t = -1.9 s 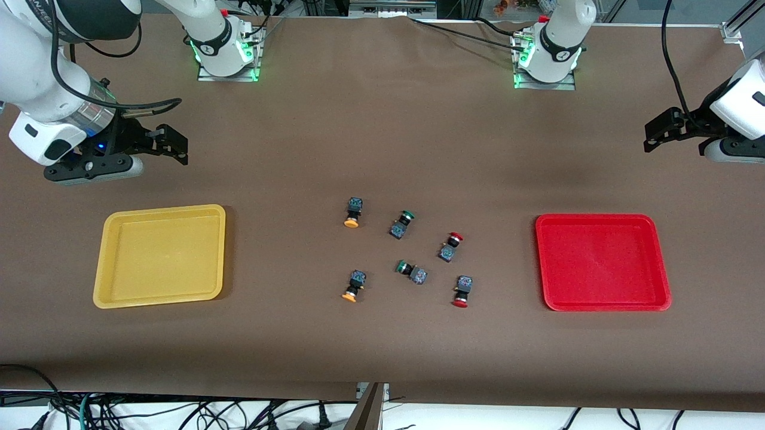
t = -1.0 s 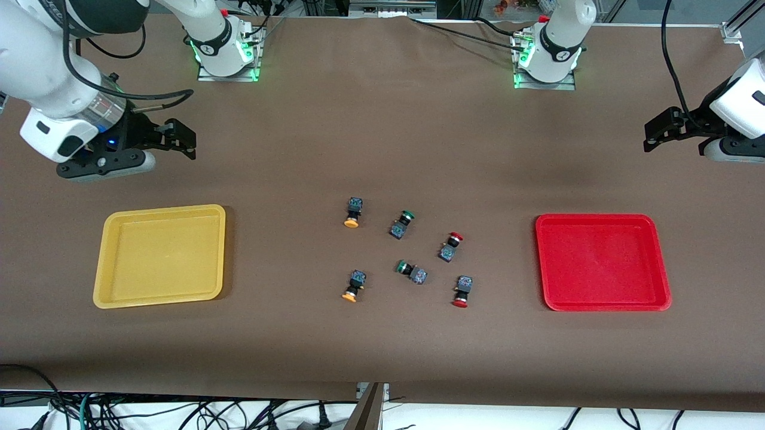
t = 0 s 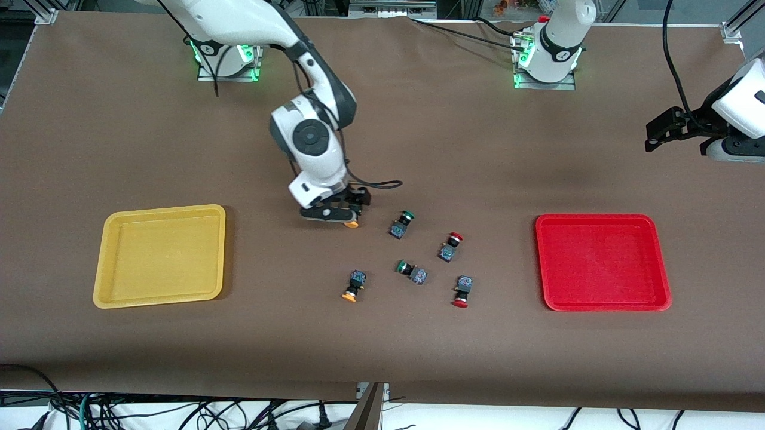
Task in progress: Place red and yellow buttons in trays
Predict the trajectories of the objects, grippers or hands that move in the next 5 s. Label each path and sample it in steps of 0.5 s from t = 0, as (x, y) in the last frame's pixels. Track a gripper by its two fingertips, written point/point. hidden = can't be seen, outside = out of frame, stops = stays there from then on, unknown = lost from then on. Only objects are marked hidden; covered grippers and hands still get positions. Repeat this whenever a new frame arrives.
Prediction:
yellow push button: (354, 213) hidden hidden hidden hidden (171, 244) hidden (186, 244) stops
robot's left gripper: (647, 148)/(698, 150) (647, 148)/(697, 150) (645, 148)/(695, 151) (613, 158)/(658, 163) (538, 211)/(576, 220) (456, 239)/(488, 251) (435, 246)/(464, 257) (443, 250)/(456, 256) (504, 230)/(519, 236) (599, 235)/(615, 241) (570, 254)/(584, 260)
robot's right gripper: (327, 205)/(359, 208) (335, 209)/(365, 213) (342, 214)/(364, 216) (335, 218)/(348, 219) (244, 242)/(259, 240) (160, 245)/(174, 240) (181, 251)/(203, 244) (251, 250)/(280, 251) (325, 272)/(351, 279) (341, 286)/(364, 292) (347, 286)/(361, 289)

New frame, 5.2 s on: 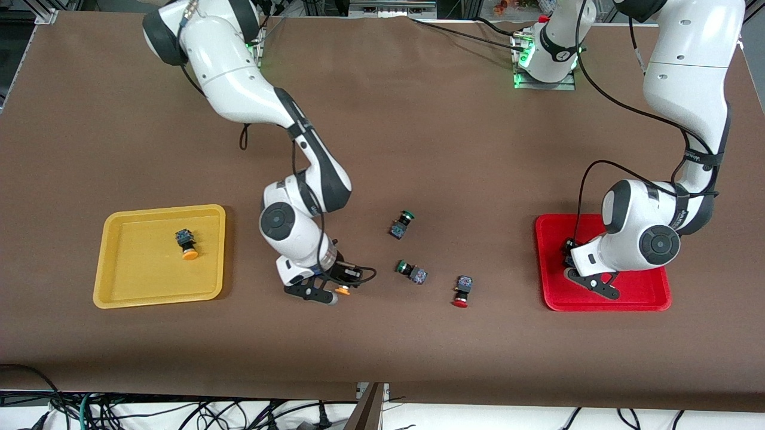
yellow push button: (345, 279) (248, 268) (232, 256) (219, 245) (212, 238) stops
red push button: (461, 291) (461, 291) (461, 291) (461, 291) (464, 294) (489, 292) (574, 269) (609, 259) stops
robot's left gripper: (564, 252)/(585, 262) (544, 249)/(576, 267) (461, 252)/(494, 264) (447, 274)/(477, 283) (452, 278)/(473, 286) (477, 288)/(491, 292) (565, 258)/(581, 263) (614, 250)/(628, 253) (608, 250)/(633, 256) (627, 218)/(670, 230) (644, 158)/(697, 165)
robot's right gripper: (340, 281)/(354, 285) (244, 270)/(261, 268) (196, 247)/(209, 243) (198, 243)/(224, 238) (190, 221)/(227, 217) (138, 174)/(182, 169) (119, 157)/(165, 152) (116, 158)/(162, 153) (116, 158)/(162, 153) (110, 158)/(157, 153) (105, 159)/(153, 154)

